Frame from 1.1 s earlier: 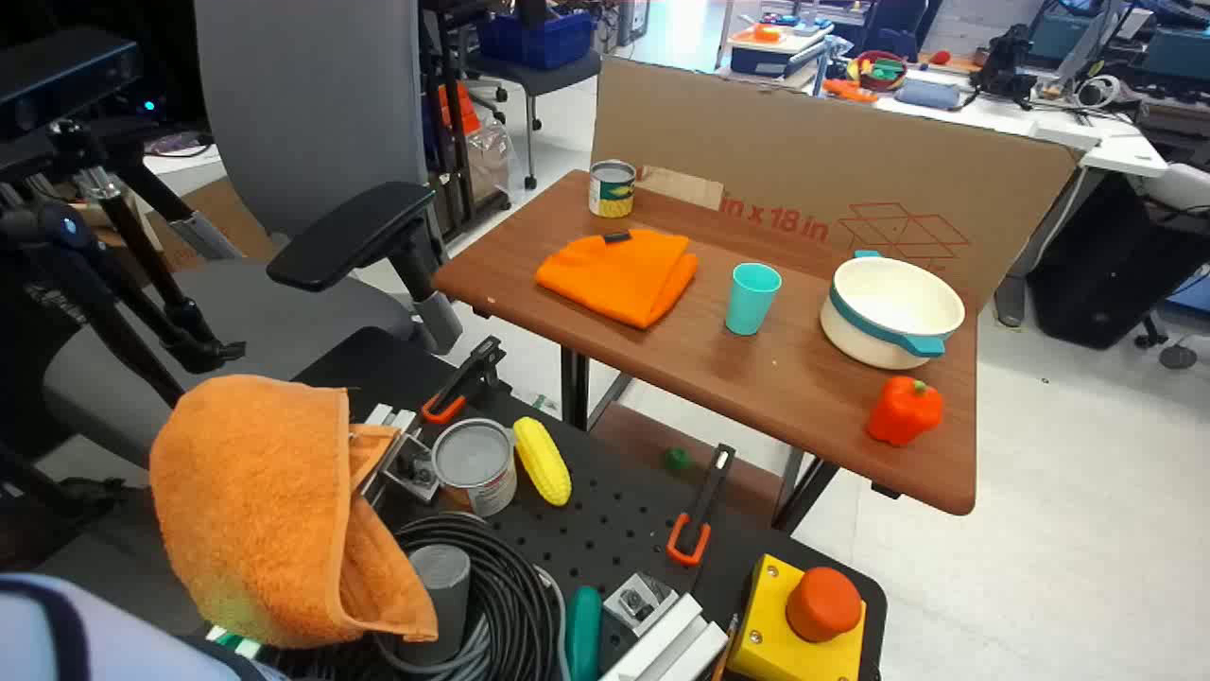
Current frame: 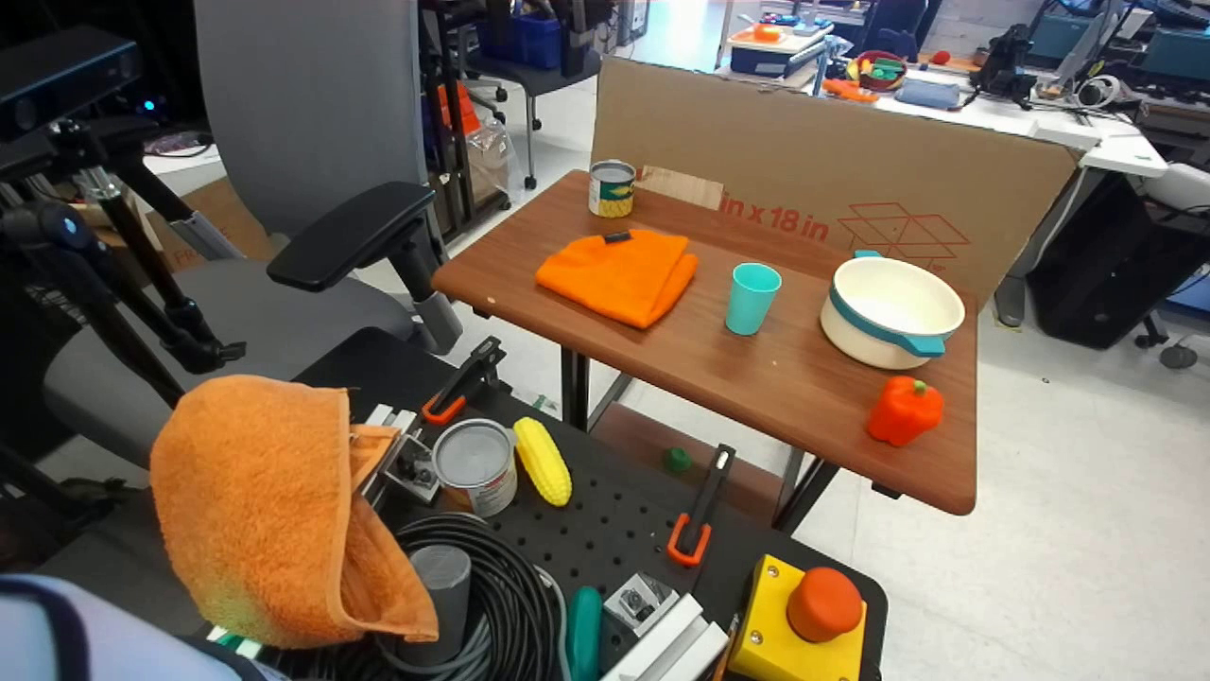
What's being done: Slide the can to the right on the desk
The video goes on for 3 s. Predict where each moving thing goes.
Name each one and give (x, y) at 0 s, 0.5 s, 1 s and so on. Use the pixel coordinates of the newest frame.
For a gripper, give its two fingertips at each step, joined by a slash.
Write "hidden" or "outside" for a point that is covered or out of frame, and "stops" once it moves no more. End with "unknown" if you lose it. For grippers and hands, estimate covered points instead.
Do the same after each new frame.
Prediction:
small tin can with yellow and green label: (611, 189) (611, 189) (611, 189) (611, 189) (644, 193) (705, 201) (720, 202)
gripper: (572, 72)/(505, 42) (579, 115)/(524, 81) (558, 150)/(509, 119) (550, 165)/(504, 135) (600, 179)/(557, 150) (716, 191)/(670, 161) (772, 168)/(719, 137)

